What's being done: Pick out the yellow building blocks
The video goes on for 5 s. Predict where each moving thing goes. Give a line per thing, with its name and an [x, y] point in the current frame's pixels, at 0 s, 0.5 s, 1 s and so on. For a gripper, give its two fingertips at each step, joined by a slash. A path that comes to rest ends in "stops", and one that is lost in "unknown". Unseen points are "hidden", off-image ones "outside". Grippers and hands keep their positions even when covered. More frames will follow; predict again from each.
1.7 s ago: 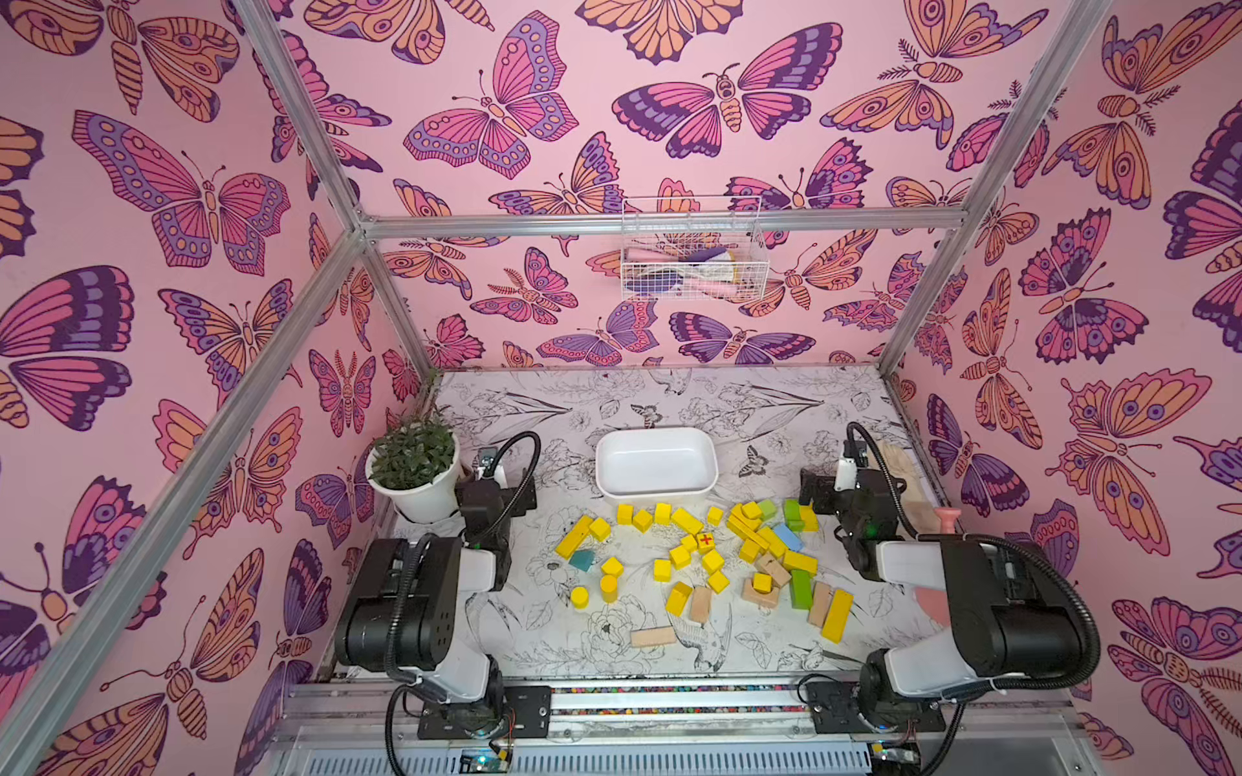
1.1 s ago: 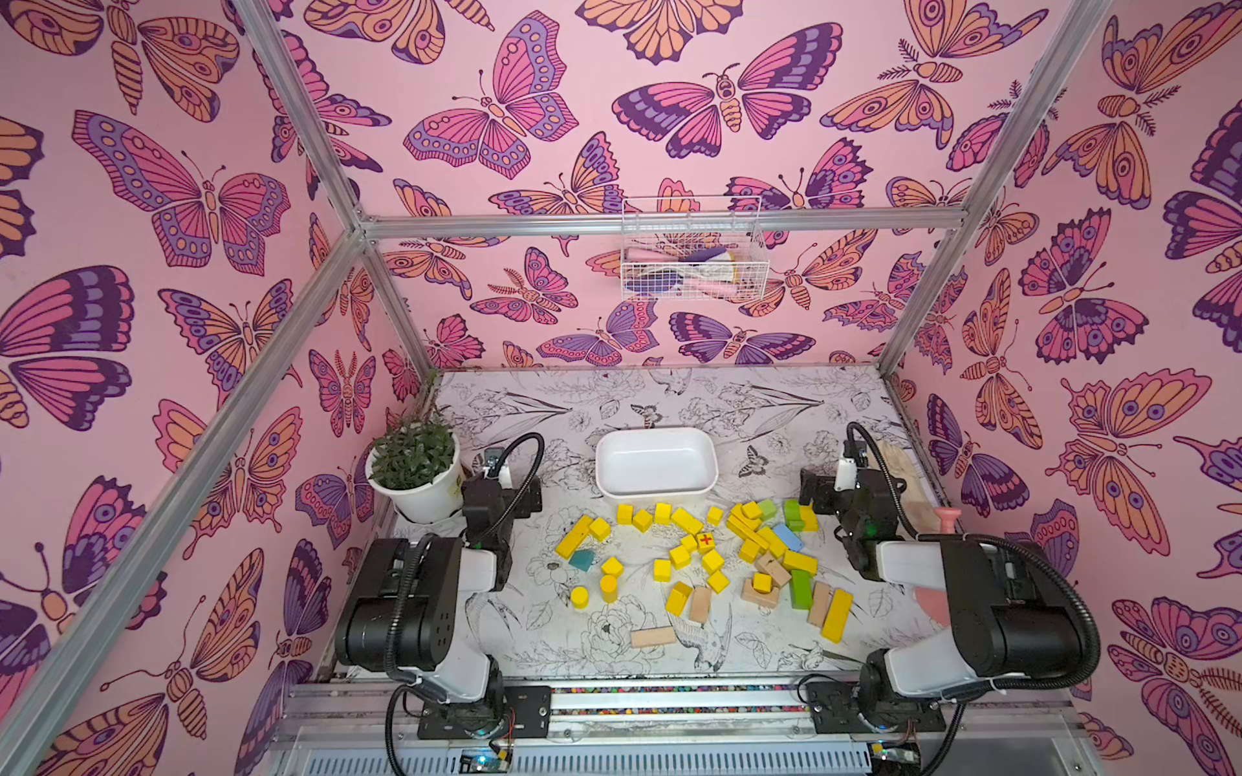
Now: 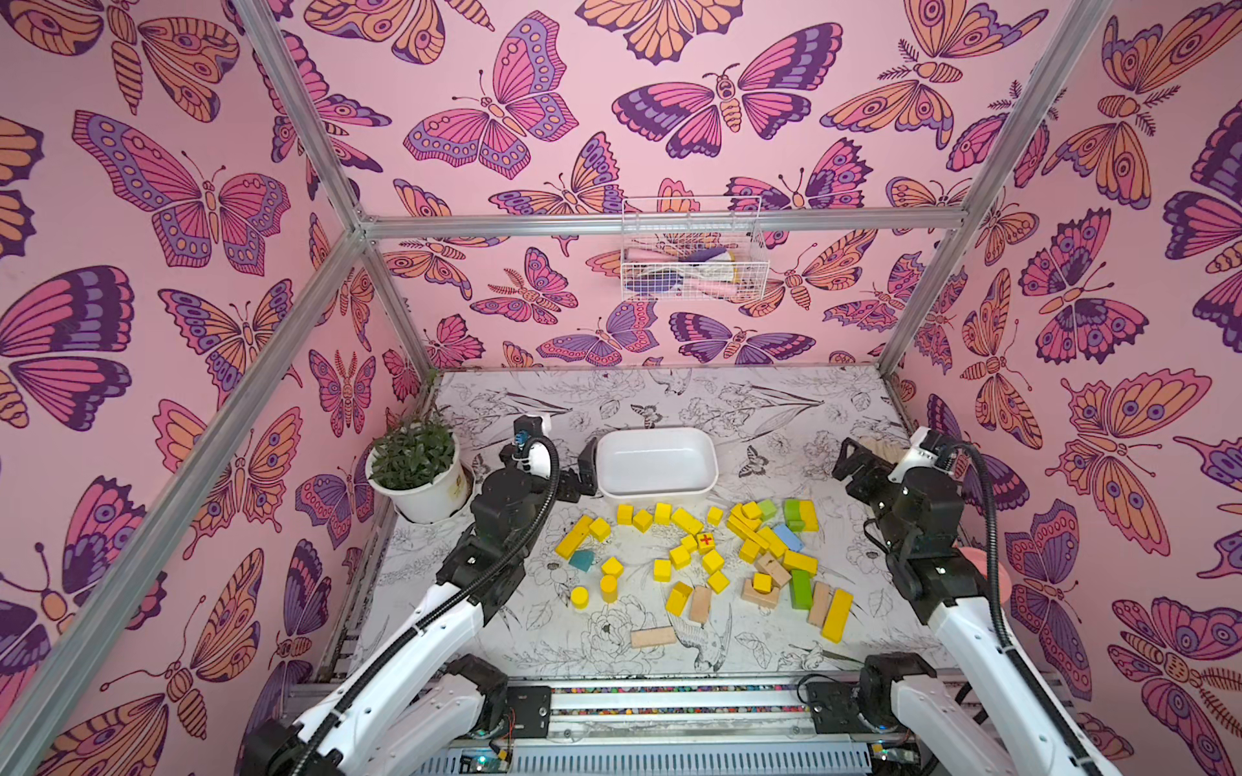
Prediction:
yellow rectangular block: [800, 561] [800, 561] [800, 561] [800, 561] [800, 561] [800, 561] [800, 561] [801, 564] [809, 562] [802, 530] [739, 489]
robot's left gripper: [541, 433]/[595, 440] [589, 497]/[636, 511] [572, 507]/[620, 511] [559, 516]/[605, 515] [558, 521]/[603, 520] [555, 522]/[599, 517] stops
robot's right gripper: [845, 441]/[888, 464] [796, 496]/[836, 519] [794, 549]/[832, 570] [790, 554]/[825, 572] [784, 550]/[820, 567] [785, 551]/[818, 566] [782, 555]/[817, 568] [787, 556]/[816, 567] [793, 555]/[822, 566] [786, 518]/[816, 526] [708, 467]/[736, 468]

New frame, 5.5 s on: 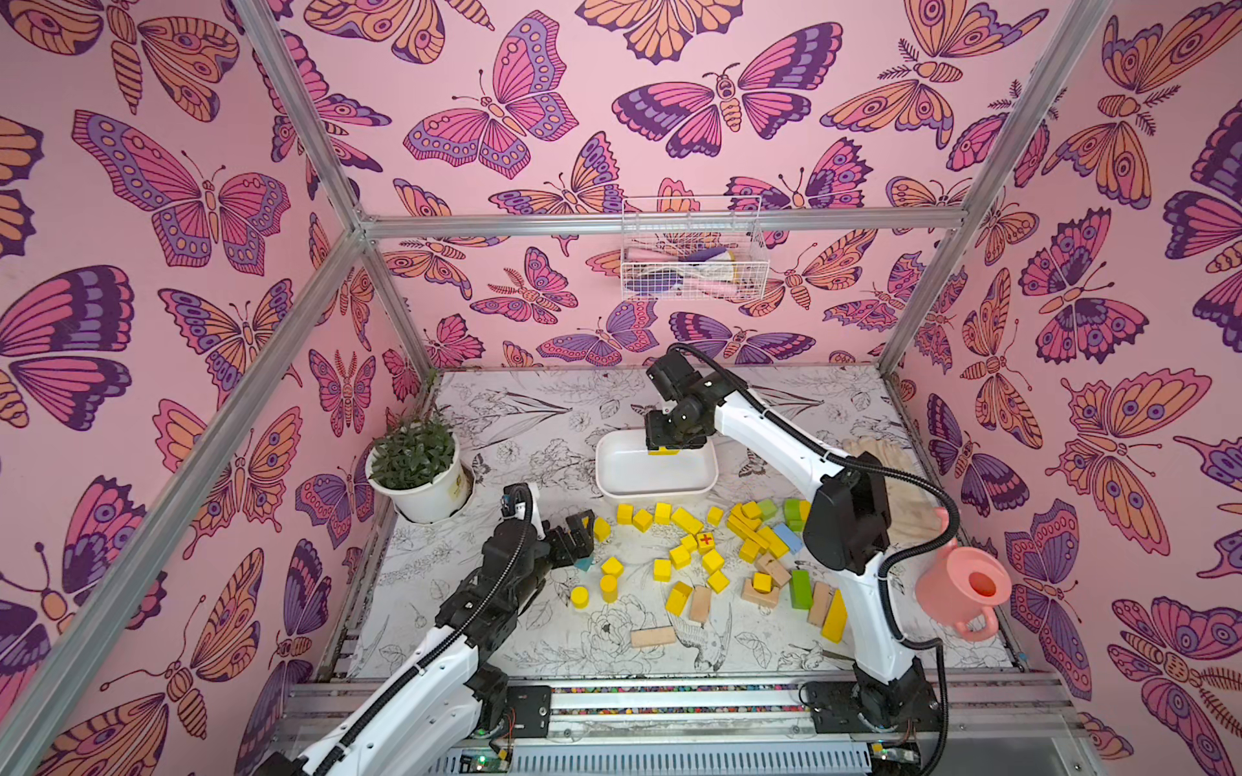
yellow rectangular block: [664, 448] [647, 454] [631, 457] [625, 461] stops
robot's left gripper: [549, 523]/[591, 513] [547, 524]/[588, 512] [547, 524]/[588, 513] [548, 526]/[588, 515] [546, 528]/[586, 515] [552, 525]/[590, 511] [581, 529]/[626, 523] [581, 580]/[621, 578] [593, 581]/[623, 581] [601, 584]/[621, 585] [605, 582]/[619, 583]
robot's right gripper: [647, 442]/[674, 442] [633, 451]/[658, 452] [617, 449]/[640, 454] [615, 453]/[642, 457] [640, 444]/[673, 444] [712, 530]/[752, 527] [723, 548]/[765, 549] stops

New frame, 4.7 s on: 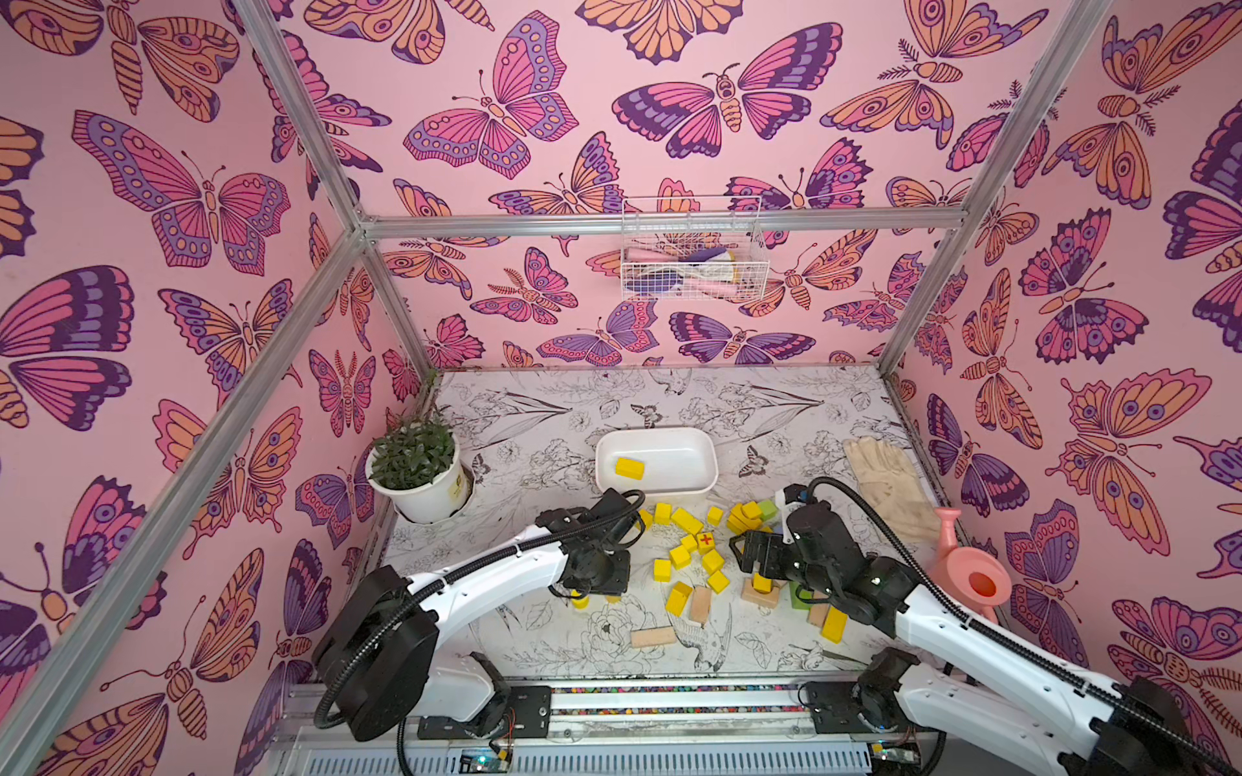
short yellow block: [611, 588] hidden hidden hidden [631, 471] [626, 467] [620, 461] [615, 457] stops
robot's left gripper: [604, 583]/[619, 584] [607, 574]/[622, 575] [623, 534]/[639, 535] [613, 500]/[628, 500] [625, 463]/[638, 464] [628, 461]/[641, 462] [616, 452]/[628, 453] [611, 449]/[624, 451] [606, 439]/[619, 441] stops

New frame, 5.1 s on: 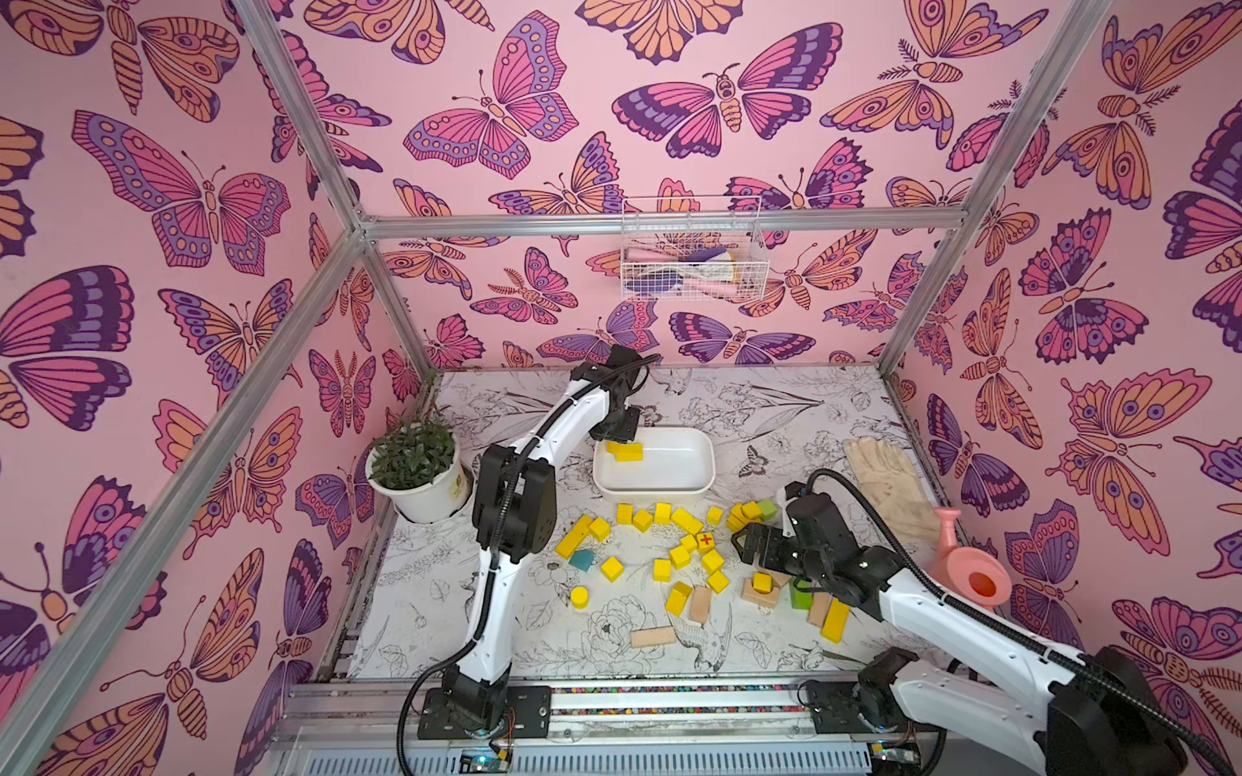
robot's left gripper: [611, 435]/[624, 437] [609, 435]/[622, 438] [610, 436]/[622, 440] [606, 435]/[625, 441] [593, 432]/[616, 437] [587, 525]/[611, 529] [573, 588]/[599, 586] [571, 594]/[597, 593] stops

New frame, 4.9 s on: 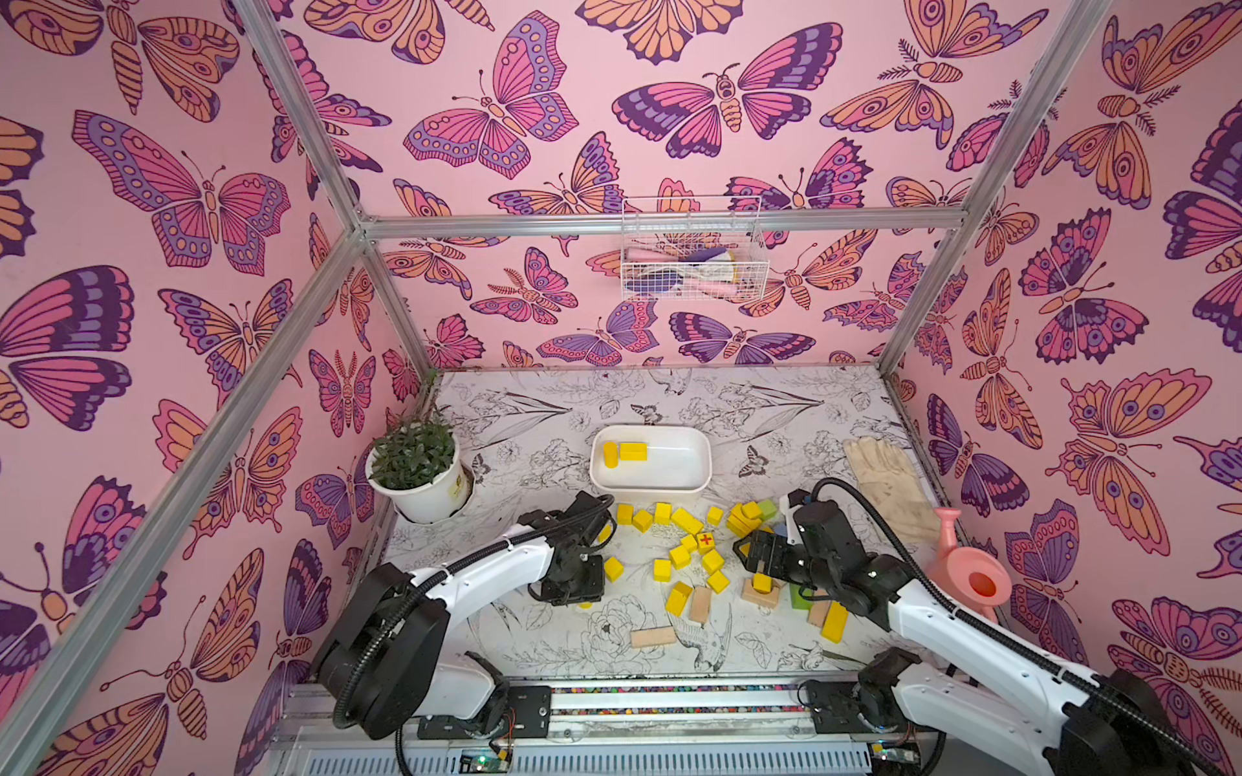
yellow cylinder block: [584, 599] hidden hidden hidden [666, 456] stops
robot's left gripper: [576, 598]/[597, 596] [580, 597]/[595, 595] [605, 544]/[620, 544] [647, 470]/[660, 471] [662, 457]/[674, 459] [655, 450]/[668, 453] [654, 445]/[669, 449] [653, 446]/[670, 451] [624, 479]/[644, 483] [602, 522]/[623, 525] [609, 519]/[631, 523]

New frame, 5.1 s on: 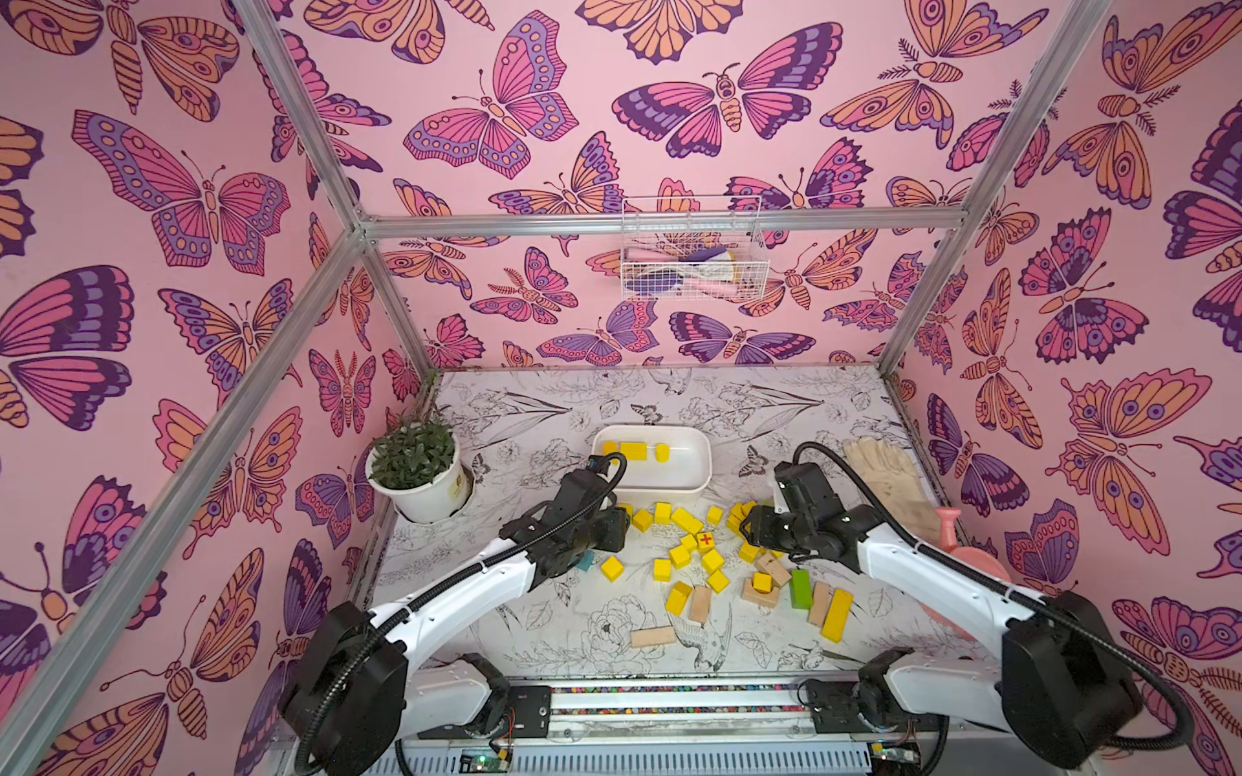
long yellow block: [745, 532] [745, 532] [745, 531] [746, 531] [747, 533] [743, 528] [721, 500] [699, 471] [683, 460] stops
robot's right gripper: [741, 528]/[763, 533] [740, 532]/[759, 535] [740, 534]/[757, 537] [743, 536]/[752, 537] [741, 534]/[748, 535] [742, 527]/[749, 528] [726, 481]/[732, 481] [692, 467]/[698, 467] [676, 456]/[682, 457] stops

